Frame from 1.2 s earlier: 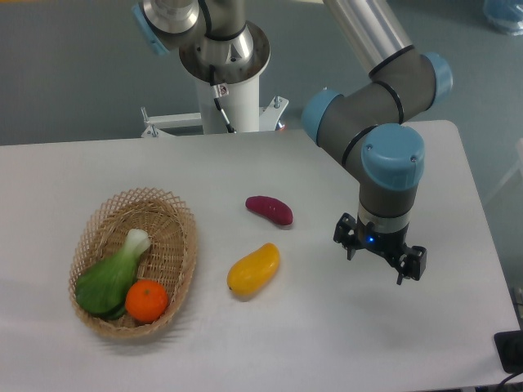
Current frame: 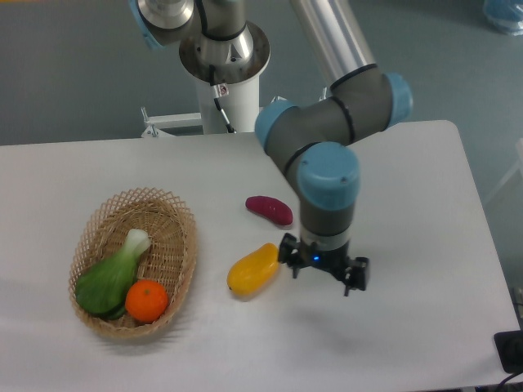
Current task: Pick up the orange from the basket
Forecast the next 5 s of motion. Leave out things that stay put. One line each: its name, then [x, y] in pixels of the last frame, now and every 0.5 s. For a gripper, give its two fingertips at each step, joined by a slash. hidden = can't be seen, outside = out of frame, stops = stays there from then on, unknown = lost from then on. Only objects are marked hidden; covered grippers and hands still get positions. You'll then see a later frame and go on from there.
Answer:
orange: [146, 301] [146, 301] [146, 301] [146, 301] [146, 301] [146, 301] [146, 302] [144, 301] [151, 298] [183, 298] [249, 294]
gripper: [344, 290]/[297, 275] [280, 298]/[232, 288] [188, 295]/[141, 284] [169, 289]/[124, 277] [171, 291]/[126, 280] [169, 295]/[124, 287] [170, 305]/[125, 299] [160, 302]/[128, 297] [167, 299]/[134, 294] [197, 299]/[163, 297] [274, 294]/[239, 292]

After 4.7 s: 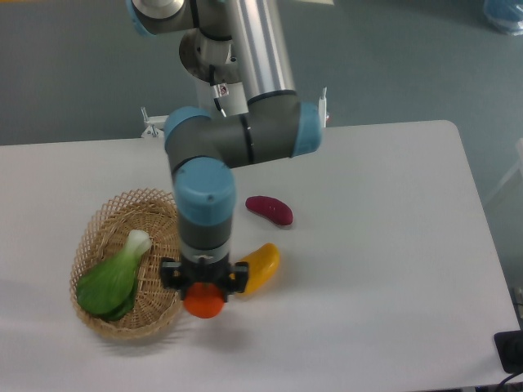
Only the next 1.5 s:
orange: [203, 298] [272, 292] [321, 279] [353, 273]
gripper: [220, 298]/[185, 296] [293, 291]/[258, 289] [337, 282]/[302, 275] [381, 276]/[346, 265]

